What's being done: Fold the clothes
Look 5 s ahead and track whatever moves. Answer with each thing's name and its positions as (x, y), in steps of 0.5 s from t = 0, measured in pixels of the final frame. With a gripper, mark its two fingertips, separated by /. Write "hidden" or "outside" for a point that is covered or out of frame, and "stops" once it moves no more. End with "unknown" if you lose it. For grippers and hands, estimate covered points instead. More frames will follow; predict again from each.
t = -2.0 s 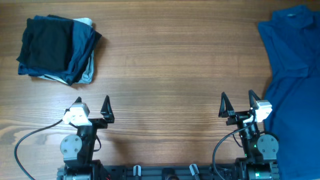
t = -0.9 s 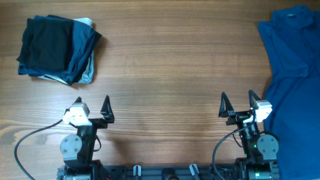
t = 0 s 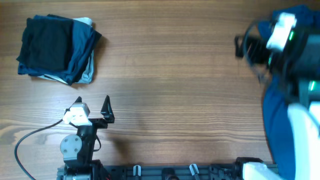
blue polo shirt: (298, 93) (298, 93) (298, 93) (298, 93) (278, 90) (245, 84) (229, 82) (225, 84) (220, 85) stops
robot's right gripper: (238, 36)/(266, 40) (295, 42)/(311, 47) (282, 57)/(295, 58) (284, 59)/(285, 59) (254, 30)/(254, 30) (137, 65)/(140, 64) (153, 65)/(154, 65) (164, 88)/(164, 88) (146, 101)/(146, 101) (190, 53)/(193, 53) (244, 46)/(255, 50)

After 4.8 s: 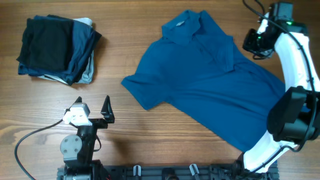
blue polo shirt: (220, 85) (220, 85) (220, 85) (220, 85) (220, 85) (214, 85) (209, 86) (206, 86) (202, 87) (199, 87) (198, 87)
robot's left gripper: (81, 97)/(107, 96) (83, 93)/(109, 95) (112, 41)/(137, 43) (128, 84)/(128, 84) (136, 86)/(136, 86) (132, 98)/(132, 98) (131, 65)/(132, 65) (153, 55)/(153, 55) (139, 59)/(139, 59) (123, 65)/(123, 65) (99, 49)/(117, 43)
robot's right gripper: (243, 47)/(248, 49) (240, 44)/(258, 51) (239, 39)/(261, 48) (239, 39)/(261, 48) (239, 39)/(261, 48) (239, 39)/(261, 48) (239, 39)/(261, 48) (239, 39)/(261, 48) (239, 39)/(261, 48) (239, 38)/(261, 47) (213, 24)/(229, 22)

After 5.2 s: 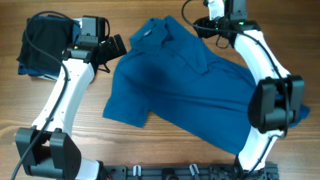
robot's right gripper: (194, 26)/(208, 20) (193, 42)/(203, 37) (194, 41)/(200, 38) (196, 33)/(197, 33) (194, 31)/(206, 26) (193, 40)/(201, 37) (196, 34)/(196, 34) (196, 26)/(198, 25) (200, 17)/(200, 17) outside (280, 46)/(302, 57)

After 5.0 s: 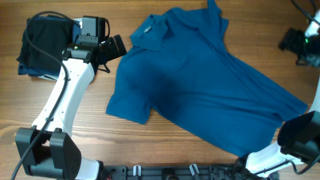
robot's left gripper: (97, 55)/(120, 46) (97, 55)/(120, 46) (97, 55)/(120, 46) (97, 55)/(120, 46) (97, 55)/(120, 46) (97, 55)/(120, 46) (97, 55)/(120, 46) (98, 47)/(119, 40) (124, 29)/(141, 27) (127, 38)/(146, 40) (122, 45)/(132, 45)
robot's right gripper: (280, 46)/(302, 57) (258, 88)/(258, 88) (258, 90)/(258, 90) (278, 58)/(278, 58) (279, 80)/(280, 80) (288, 75)/(289, 76) (303, 44)/(316, 51) (293, 44)/(315, 58) stops

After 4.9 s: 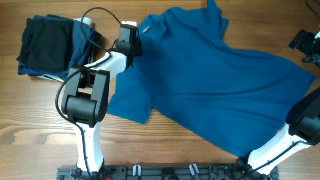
blue polo shirt: (206, 80) (192, 76) (192, 76) (192, 76) (194, 74) (197, 72) (199, 70) (202, 67) (202, 67) (204, 69) (212, 75)
robot's left gripper: (127, 43)/(136, 44) (95, 52)/(111, 47) (95, 40)/(123, 34) (108, 49)/(132, 44) (119, 47)/(142, 43) (119, 47)/(142, 44) (120, 44)/(142, 40) (135, 43)/(148, 44) (132, 62)/(137, 62) (131, 62)/(136, 62) (144, 36)/(149, 36)
robot's right gripper: (293, 44)/(314, 58) (293, 44)/(314, 58) (297, 34)/(316, 50) (272, 72)/(273, 73) (254, 108)/(254, 108) (267, 98)/(267, 98) (285, 67)/(286, 67) (303, 45)/(310, 49) (255, 78)/(255, 78) (263, 102)/(264, 102) (275, 96)/(279, 100)

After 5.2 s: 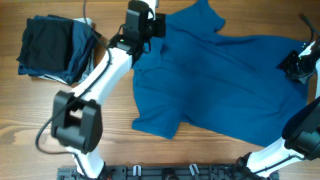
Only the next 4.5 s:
blue polo shirt: (215, 78) (215, 78) (207, 75) (196, 71) (193, 71) stops
robot's left gripper: (161, 16)/(164, 16) (172, 4)/(175, 4) (159, 25)/(162, 26) (122, 28)/(123, 27) (97, 15)/(123, 6) (80, 79)/(111, 65) (104, 94)/(128, 83) (105, 90)/(129, 79) (105, 90)/(129, 79) (114, 104)/(124, 100)
robot's right gripper: (277, 68)/(285, 76) (278, 51)/(296, 67) (280, 48)/(298, 64) (280, 47)/(298, 64) (280, 47)/(298, 63) (272, 71)/(289, 90) (280, 101)/(293, 120) (274, 118)/(280, 131) (272, 118)/(281, 135) (276, 122)/(276, 123)

